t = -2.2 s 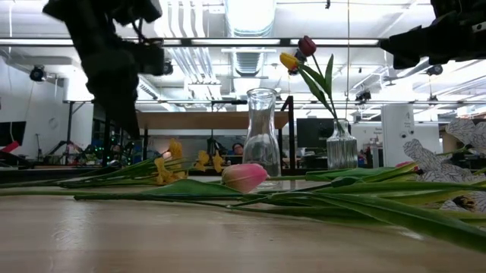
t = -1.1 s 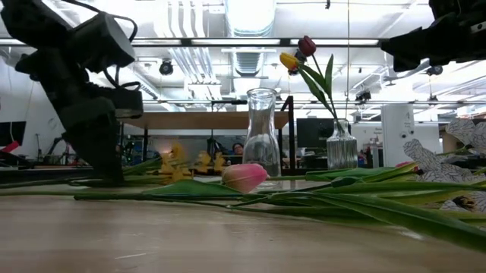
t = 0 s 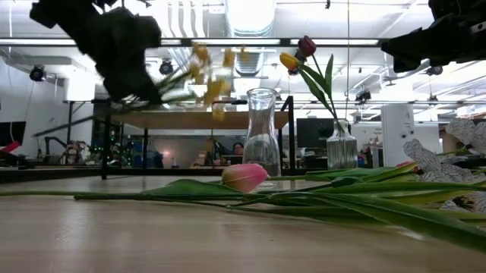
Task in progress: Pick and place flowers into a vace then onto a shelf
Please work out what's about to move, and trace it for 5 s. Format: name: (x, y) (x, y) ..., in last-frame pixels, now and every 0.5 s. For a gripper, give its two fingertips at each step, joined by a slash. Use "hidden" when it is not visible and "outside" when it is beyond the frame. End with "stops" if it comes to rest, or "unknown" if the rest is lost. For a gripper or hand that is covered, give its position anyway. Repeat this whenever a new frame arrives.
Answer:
yellow daffodil bunch: (152, 93) (196, 42) (214, 27) (232, 11) (245, 21) (258, 30) (262, 43) (259, 57) (257, 72) (256, 77) (256, 77)
tall smooth glass vase: (262, 138) (262, 138) (262, 138) (262, 138) (262, 138) (262, 138) (260, 138) (256, 138) (252, 139) stops
robot's left gripper: (163, 93)/(163, 93) (198, 31)/(198, 31) (216, 19)/(216, 19) outside outside outside (260, 36)/(261, 35) (252, 28)/(260, 20) (226, 16)/(230, 7) outside (212, 4)/outside

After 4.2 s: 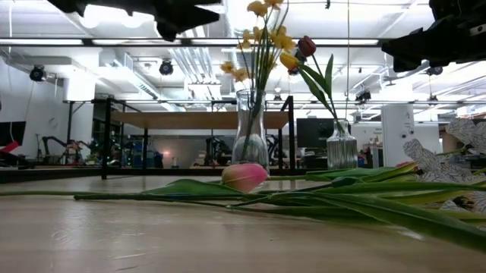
yellow daffodil bunch: (257, 77) (256, 77) (256, 77) (255, 77) (255, 77) (254, 77) (249, 78) (244, 79) stops
robot's left gripper: (211, 10)/outside outside (228, 14)/outside (270, 19)/(270, 1) (296, 35)/(300, 21) (305, 94)/(315, 90) (305, 110)/(316, 109) (309, 112)/(318, 107) (305, 108)/(314, 107) (282, 77)/(287, 71) (283, 31)/(290, 11)

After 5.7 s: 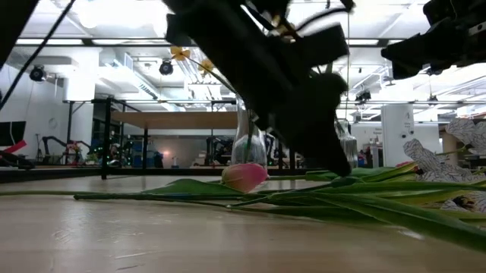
red tulip: (345, 174) (345, 174) (342, 173) (336, 131) (328, 62) (306, 22) (264, 25) (242, 33) (252, 49) (262, 62) (267, 74)
robot's left gripper: (314, 149)/(328, 160) (300, 157)/(311, 170) (302, 163)/(306, 168) (307, 150)/(307, 150) (315, 75)/(315, 75) outside outside outside outside (264, 19)/(264, 19) (259, 36)/(261, 37)

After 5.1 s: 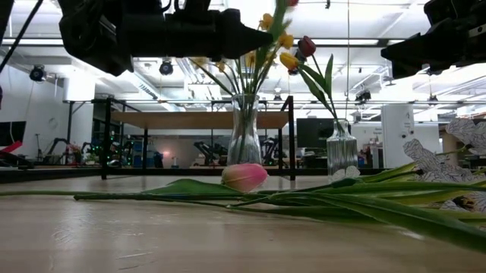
yellow daffodil bunch: (243, 86) (238, 84) (237, 83) (235, 83) (234, 84) (234, 84) (235, 83) (235, 82) (235, 82) (236, 83) (227, 80)
red tulip: (267, 76) (268, 82) (268, 85) (268, 86) (268, 86) (268, 86) (269, 85) (270, 84) (270, 84) (270, 84) (263, 83)
robot's left gripper: (258, 35)/(263, 36) (247, 15)/(259, 13) outside (235, 13)/outside (209, 86)/(212, 67) (208, 128)/(214, 115) (197, 174)/(203, 170) (192, 186)/(197, 187) (182, 176)/(184, 178) (175, 139)/(176, 140) (126, 133)/(131, 132)

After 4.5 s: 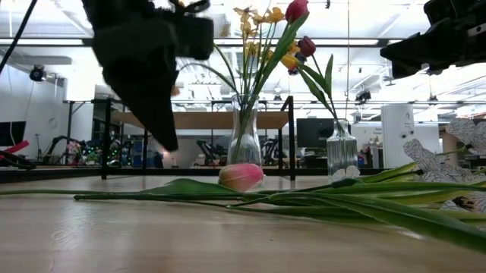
yellow daffodil bunch: (236, 83) (227, 80) (221, 80) (227, 79) stops
tall smooth glass vase: (245, 140) (240, 140) (231, 140) stops
red tulip: (270, 84) (263, 83) (253, 80) stops
robot's left gripper: (175, 139)/(176, 140) (126, 133)/(131, 132) (110, 126)/(110, 123) (183, 61)/(173, 26) outside outside (122, 8)/outside (92, 127)/(90, 112) (87, 171)/(81, 166) (100, 192)/(86, 201) (97, 212)/(94, 215)

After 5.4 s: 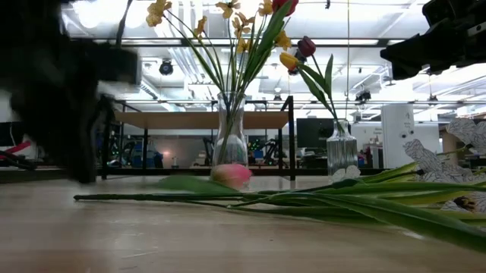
pink tulip: (133, 180) (190, 61) (118, 17) hidden (222, 14) (222, 14) (222, 14) (222, 14) (220, 14) hidden (346, 38)
robot's left gripper: (101, 169)/(101, 169) (175, 63)/(175, 63) outside outside outside outside outside outside outside outside outside
robot's right gripper: (385, 53)/(381, 55) (386, 56)/(382, 58) (417, 9)/(409, 13) outside outside outside outside outside outside outside outside

